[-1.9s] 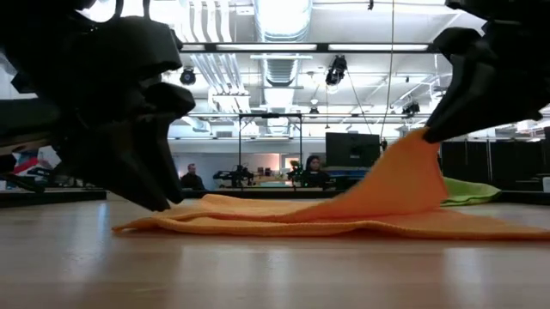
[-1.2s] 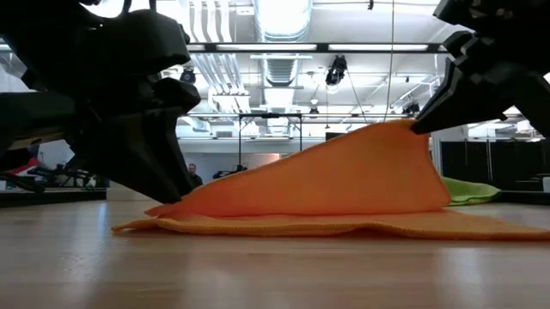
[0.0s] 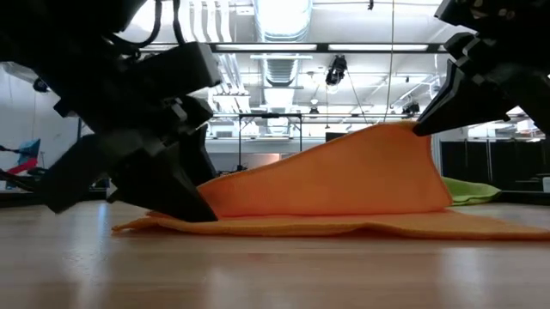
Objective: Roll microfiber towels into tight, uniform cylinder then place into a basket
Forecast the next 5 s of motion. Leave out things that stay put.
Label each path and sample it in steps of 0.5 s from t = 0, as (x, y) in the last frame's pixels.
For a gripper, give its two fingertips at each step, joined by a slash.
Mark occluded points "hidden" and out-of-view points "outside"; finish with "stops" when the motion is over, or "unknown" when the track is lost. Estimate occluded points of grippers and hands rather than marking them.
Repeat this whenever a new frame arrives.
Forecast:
orange microfiber towel: (338, 196) (338, 196) (337, 195) (335, 194) (332, 191) (320, 202) (311, 210) (306, 207) stops
robot's left gripper: (224, 200)/(215, 219) (220, 176)/(212, 194) (208, 185)/(202, 196) (200, 189)/(199, 190) (206, 159)/(206, 159) (182, 168)/(182, 168) (183, 169)/(183, 169) (198, 149)/(198, 149) (195, 152)/(195, 152) stops
robot's right gripper: (415, 131)/(415, 129) (418, 134)/(418, 133) (420, 137)/(420, 135) (422, 138)/(421, 136) (430, 123)/(430, 122) (474, 147)/(472, 145) (481, 146)/(476, 144) (459, 214)/(432, 189) (487, 194)/(453, 174) (485, 220)/(452, 196) (451, 199)/(433, 181)

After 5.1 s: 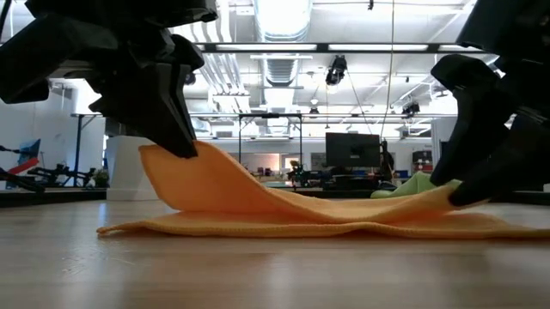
orange microfiber towel: (305, 205) (311, 202) (316, 198) (324, 200) (334, 198) (347, 203) (343, 185) (341, 176) (355, 185) (356, 203) (344, 223)
robot's left gripper: (194, 153)/(194, 153) (194, 153)/(194, 153) (191, 151)/(191, 151) (177, 160)/(177, 160) (170, 163)/(170, 163) (160, 167)/(160, 167) (170, 130)/(170, 130) (166, 125)/(166, 125) (152, 153)/(152, 153) (124, 167)/(124, 167) (110, 169)/(106, 169)
robot's right gripper: (450, 198)/(434, 182) (450, 194)/(449, 193) (465, 159)/(465, 159) (513, 191)/(513, 191) (519, 164)/(519, 164) outside (500, 116)/(499, 116) (540, 96)/(540, 96) outside outside outside

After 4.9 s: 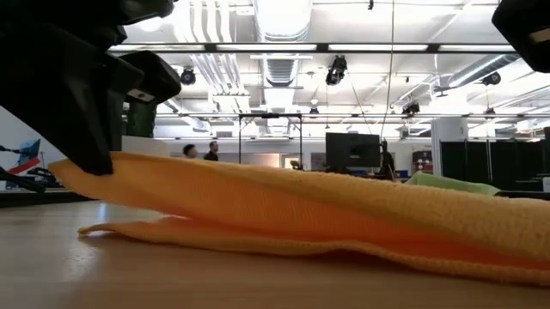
orange microfiber towel: (345, 219) (336, 238) (336, 238) (336, 238) (336, 238) (336, 238) (339, 235) (340, 225) (312, 223) (285, 220) (263, 218)
robot's left gripper: (108, 169)/(108, 169) (137, 161)/(89, 161) (223, 145)/(208, 156) (252, 145)/(232, 147) (239, 166)/(226, 164) (222, 196)/(217, 199) (230, 211)/(233, 214) (237, 211)/(243, 214) (243, 205)/(248, 208) (262, 193)/(266, 196) (269, 190)/(272, 193)
robot's right gripper: outside outside/(535, 135) outside/(521, 185) outside/(525, 172) (445, 154)/(424, 151) (403, 195)/(402, 195) (423, 193)/(421, 193) (417, 195)/(415, 195) (394, 223)/(392, 223) (324, 228)/(322, 228) (270, 234)/(268, 233)

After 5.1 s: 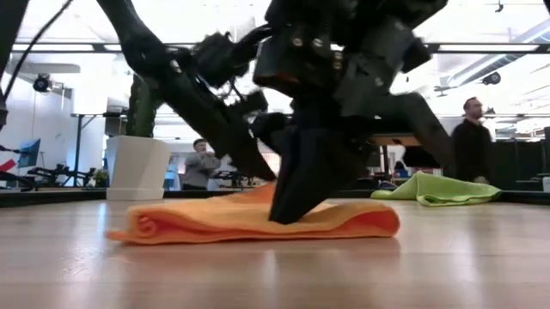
orange microfiber towel: (260, 218) (265, 219) (265, 219) (261, 221) (250, 221) (239, 221) (223, 196) (213, 178) (229, 185) (243, 185) (257, 182)
robot's left gripper: (272, 175)/(275, 177) (264, 112)/(254, 109) (215, 149)/(183, 170) (213, 185)/(164, 219) (197, 197)/(145, 231) (191, 141)/(128, 165) (220, 107)/(188, 122) (223, 137)/(198, 159) (208, 166)/(174, 198) (176, 193)/(152, 212) (169, 204)/(152, 215)
robot's right gripper: (279, 223)/(278, 222) (355, 157)/(353, 156) (424, 190)/(388, 170) (399, 230)/(352, 192) (382, 224)/(371, 216) (372, 212)/(372, 212) (304, 123)/(304, 123) (269, 90)/(269, 90) (303, 124)/(303, 124) (311, 131)/(311, 131) (319, 110)/(319, 110)

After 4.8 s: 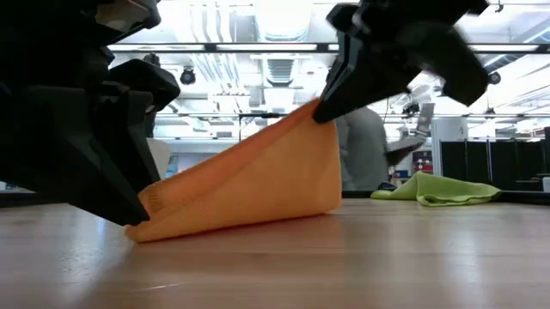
orange microfiber towel: (251, 181) (266, 185) (274, 186) (271, 186) (251, 172) (229, 164) (191, 186) (182, 191) (180, 191) stops
robot's left gripper: (160, 207)/(145, 216) (196, 241)/(161, 279) (182, 288)/outside (168, 272)/(167, 273) (109, 105)/(109, 105) (129, 128)/(129, 128) (135, 128)/(135, 128) (122, 154)/(122, 154) (116, 157)/(116, 157) (112, 155)/(112, 155) (107, 155)/(107, 155)
robot's right gripper: (316, 116)/(316, 116) (323, 114)/(323, 114) (331, 119)/(331, 119) (335, 121)/(335, 121) (398, 100)/(398, 100) (344, 92)/(344, 92) (341, 116)/(341, 116) (302, 147)/(289, 136) (268, 146)/(259, 152) (257, 169)/(244, 183) (264, 152)/(244, 168)

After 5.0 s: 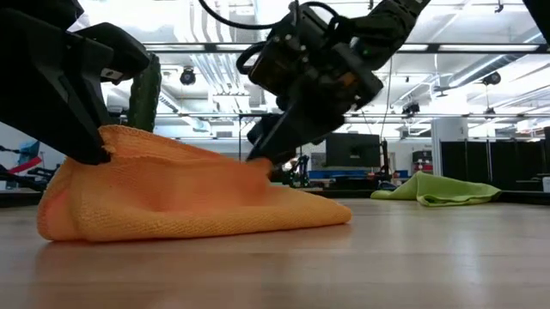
orange microfiber towel: (175, 191) (177, 192) (177, 192) (176, 192) (201, 124) (303, 70) (278, 83) (267, 143) (264, 170) (264, 175) (268, 177)
robot's left gripper: (107, 155)/(107, 155) (108, 156)/(108, 156) (107, 157)/(107, 157) (106, 158)/(106, 158) (106, 73)/(106, 73) outside outside (215, 69)/(215, 69) (214, 122)/(214, 122) (218, 137)/(218, 137) (218, 138)/(218, 138)
robot's right gripper: (264, 152)/(244, 168) (279, 171)/(261, 177) (279, 184)/(259, 183) (263, 183)/(255, 181) (293, 66)/(292, 66) outside outside (311, 69)/(311, 69) (306, 120)/(306, 120) (322, 147)/(322, 147) (347, 149)/(347, 149)

